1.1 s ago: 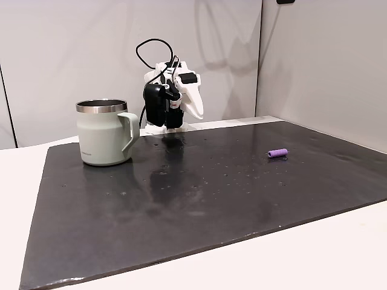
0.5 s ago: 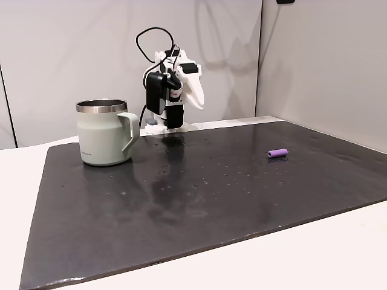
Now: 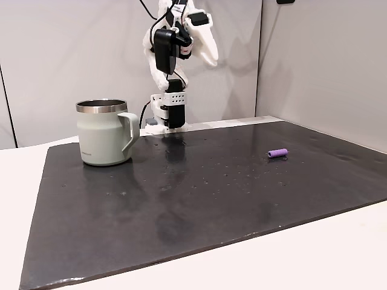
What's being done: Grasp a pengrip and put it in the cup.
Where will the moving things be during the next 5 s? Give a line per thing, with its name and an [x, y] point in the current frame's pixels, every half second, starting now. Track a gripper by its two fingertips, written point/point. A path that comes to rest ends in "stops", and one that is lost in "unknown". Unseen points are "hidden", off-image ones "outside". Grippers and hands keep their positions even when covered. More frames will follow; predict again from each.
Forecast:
purple pen grip: [278, 153] [278, 153] [278, 153] [278, 153] [279, 153] [279, 143] [258, 118] [203, 90] [148, 63] [112, 62] hidden
white robot gripper: [216, 59]/[215, 66] [255, 57]/[249, 69] [266, 95]/[258, 100] [278, 133]/[266, 131] [285, 158]/[273, 151] [280, 146]/[275, 142] [258, 120]/[254, 117] [202, 91]/[202, 90] [146, 63]/[150, 64] [109, 62]/[114, 63] [87, 59]/[102, 74]

